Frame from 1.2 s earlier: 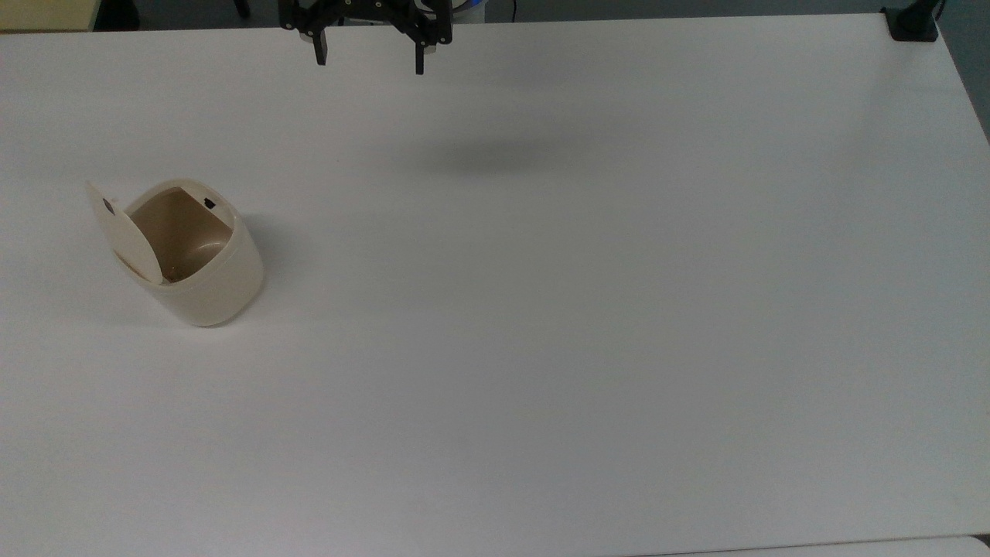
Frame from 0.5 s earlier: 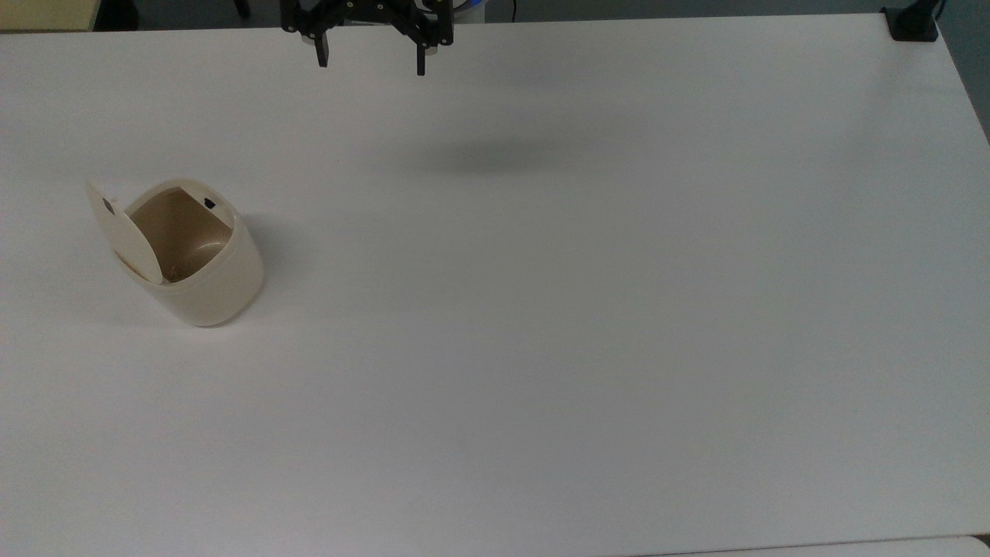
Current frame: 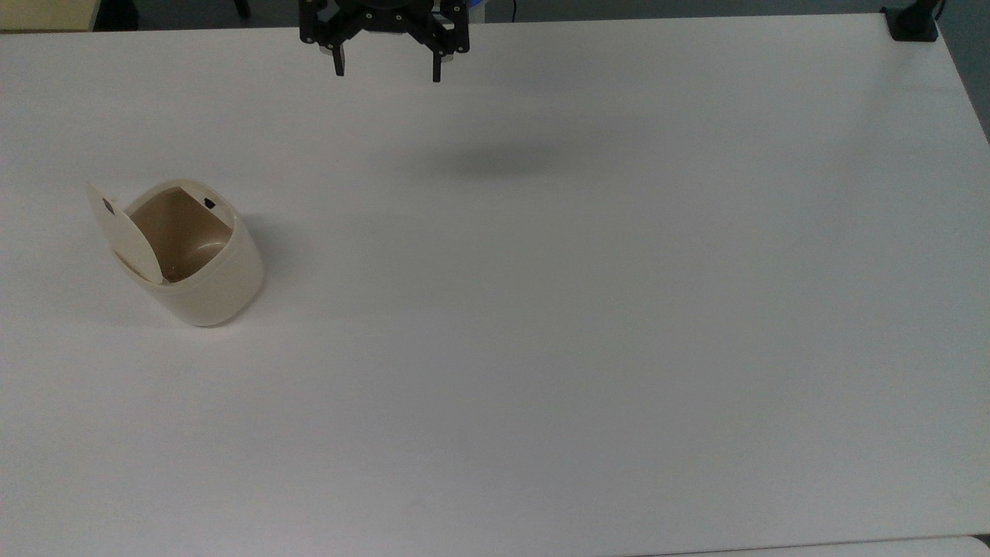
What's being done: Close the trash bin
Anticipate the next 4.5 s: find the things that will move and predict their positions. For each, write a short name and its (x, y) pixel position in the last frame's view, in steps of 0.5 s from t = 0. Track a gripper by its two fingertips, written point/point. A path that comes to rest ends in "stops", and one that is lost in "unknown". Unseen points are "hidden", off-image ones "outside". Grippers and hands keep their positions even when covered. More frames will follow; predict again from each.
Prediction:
cream trash bin lid: (125, 235) (125, 235) (125, 235) (125, 235) (126, 235) (138, 234) (164, 231) (173, 231) stops
gripper: (345, 69)/(434, 74) (372, 80)/(404, 82) (326, 84)/(326, 84) (130, 110)/(131, 111) (39, 185)/(40, 185) (85, 220)/(86, 220) (188, 202)/(188, 202) (205, 203)/(205, 203) (199, 182)/(199, 183) (310, 95)/(311, 95)

